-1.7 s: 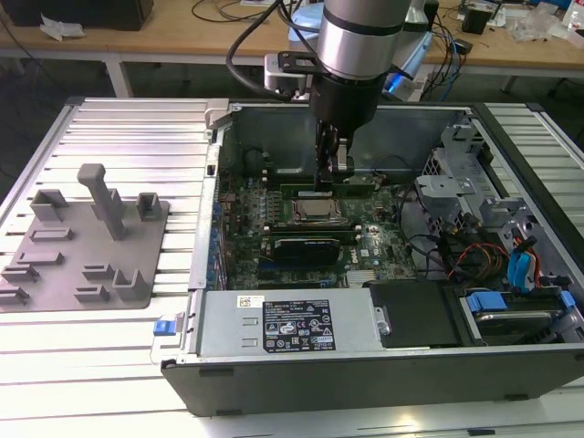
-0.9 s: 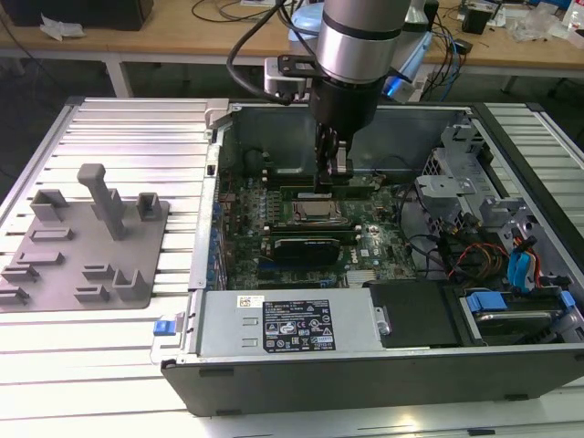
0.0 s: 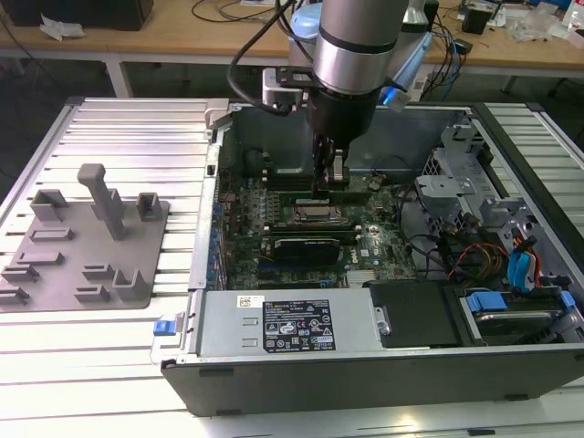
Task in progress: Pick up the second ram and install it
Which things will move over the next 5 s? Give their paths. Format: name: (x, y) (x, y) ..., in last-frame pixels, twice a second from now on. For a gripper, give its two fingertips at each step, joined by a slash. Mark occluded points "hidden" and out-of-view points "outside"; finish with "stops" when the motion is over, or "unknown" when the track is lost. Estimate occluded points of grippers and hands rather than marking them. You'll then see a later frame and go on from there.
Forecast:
green RAM stick: (324, 199) (323, 202) (323, 205) (323, 206) (321, 210) (318, 214) (317, 217) (315, 219) stops
gripper: (315, 208)/(315, 208) (314, 212)/(314, 212) (314, 214)/(314, 214) (314, 215)/(314, 215) (313, 218)/(313, 218) (309, 221)/(309, 221) (308, 224)/(308, 224) (306, 228)/(306, 228) stops

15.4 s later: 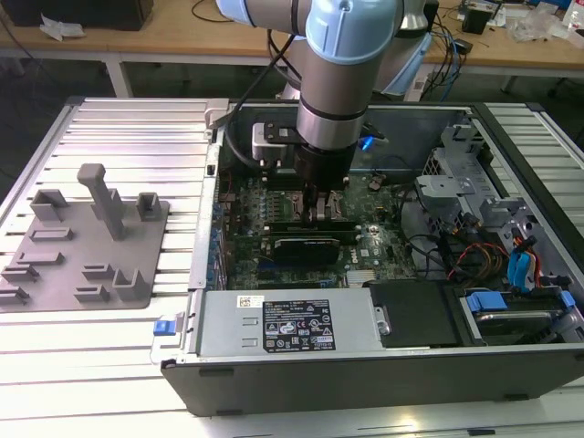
gripper: (304, 236)/(304, 236) (304, 237)/(304, 237) (304, 233)/(305, 236) (306, 223)/(306, 227) (307, 223)/(307, 226) (307, 225)/(307, 225) (312, 224)/(312, 224) (313, 223)/(313, 223) (313, 223)/(313, 223) (313, 223)/(313, 223) (318, 223)/(318, 223)

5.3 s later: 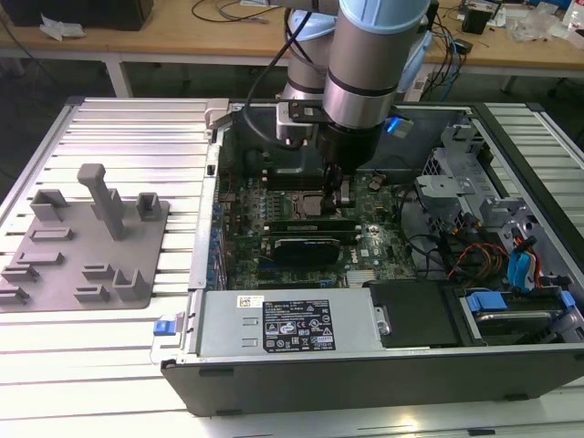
gripper: (323, 223)/(323, 223) (332, 223)/(332, 223) (344, 224)/(344, 224) (347, 226)/(347, 226) (346, 228)/(346, 228) stops

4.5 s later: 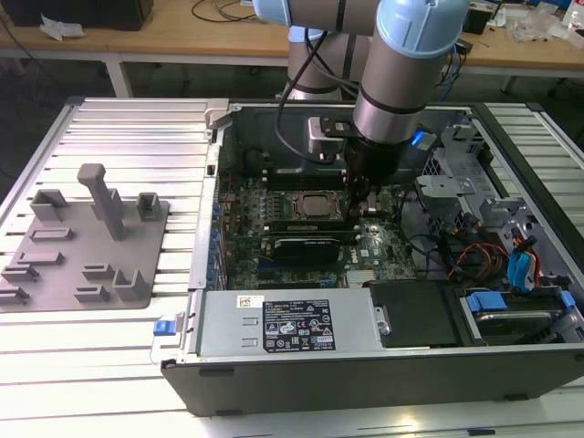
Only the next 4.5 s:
gripper: (346, 231)/(346, 231) (346, 232)/(346, 232) (347, 227)/(347, 227) (348, 224)/(348, 224) (348, 224)/(348, 224) (345, 224)/(345, 224) (339, 224)/(339, 224) (331, 224)/(331, 224) (324, 225)/(324, 225) (320, 225)/(320, 225)

